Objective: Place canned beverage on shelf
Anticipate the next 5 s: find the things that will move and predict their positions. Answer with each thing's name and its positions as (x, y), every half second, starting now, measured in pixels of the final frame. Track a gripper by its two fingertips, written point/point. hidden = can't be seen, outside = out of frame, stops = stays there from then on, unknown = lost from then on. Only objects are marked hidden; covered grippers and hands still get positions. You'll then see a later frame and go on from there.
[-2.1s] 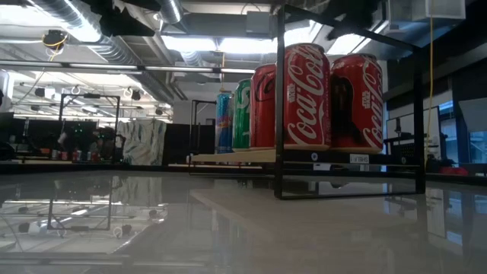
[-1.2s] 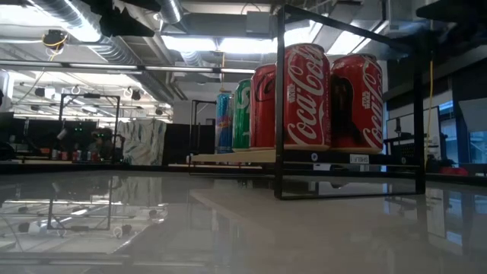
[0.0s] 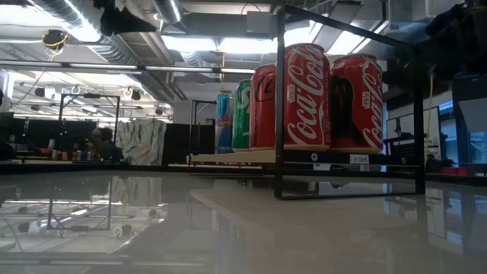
white Celsius can: hidden hidden hidden hidden hidden hidden hidden hidden (0, 95) (63, 85) (119, 104)
robot's left gripper: (156, 31)/(165, 2) (171, 9)/outside (129, 7)/outside outside outside outside outside outside outside (47, 56)/(36, 36) (119, 81)/(110, 72)
robot's right gripper: (390, 52)/(372, 74) (391, 58)/(374, 80) (393, 64)/(375, 85) (388, 64)/(370, 85) (385, 69)/(369, 87) stops

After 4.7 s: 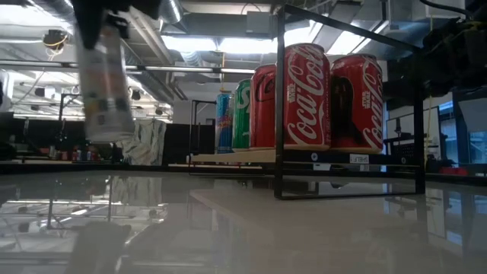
white Celsius can: (104, 78) (122, 117) (119, 129) stops
robot's left gripper: (93, 62)/(85, 48) (124, 97)/(112, 90) (126, 105)/(109, 100) (130, 106)/(109, 100) (135, 107)/(111, 101) (137, 108)/(108, 100) (125, 104)/(98, 96) (123, 82)/(99, 70) (138, 50)/(127, 29) (123, 60)/(112, 35) (125, 72)/(111, 45)

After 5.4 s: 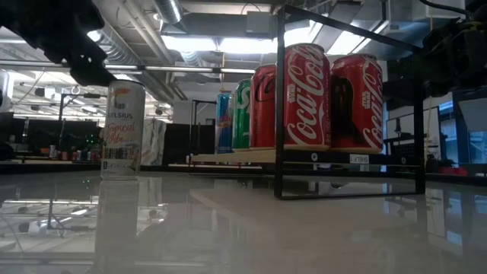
white Celsius can: (123, 129) (123, 129) (126, 129) (126, 129) (126, 129) (126, 129) (126, 129) (130, 124) (142, 104) (182, 72) (214, 93)
robot's left gripper: (123, 84)/(108, 58) (120, 107)/(109, 84) (128, 121)/(118, 99) (131, 123)/(122, 105) (140, 125)/(133, 110) (143, 130)/(137, 115) (145, 127)/(139, 111) (145, 124)/(141, 114) (154, 107)/(152, 93) (190, 60)/(194, 47) (223, 89)/(231, 80)

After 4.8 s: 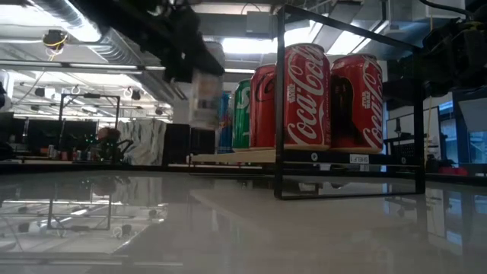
white Celsius can: (207, 86) (224, 104) (230, 113) stops
robot's left gripper: (211, 80)/(218, 70) (229, 100)/(238, 92) (236, 110)/(246, 103) (234, 110)/(247, 103) (234, 110)/(247, 103) (236, 109)/(248, 100) (234, 110)/(250, 99) (233, 109)/(249, 98) (224, 104)/(239, 93) (205, 76)/(215, 61) (176, 10)/outside

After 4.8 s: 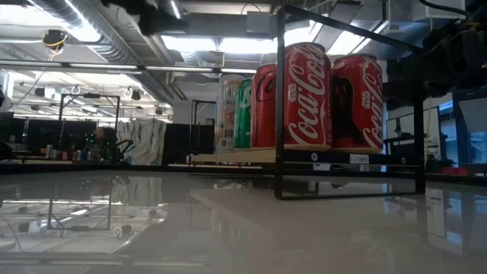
robot's left gripper: (193, 33)/(194, 9) outside (114, 8)/outside (117, 23)/outside (120, 30)/(102, 11) (123, 41)/(116, 32) (124, 50)/(121, 47) (122, 64)/(122, 64) stops

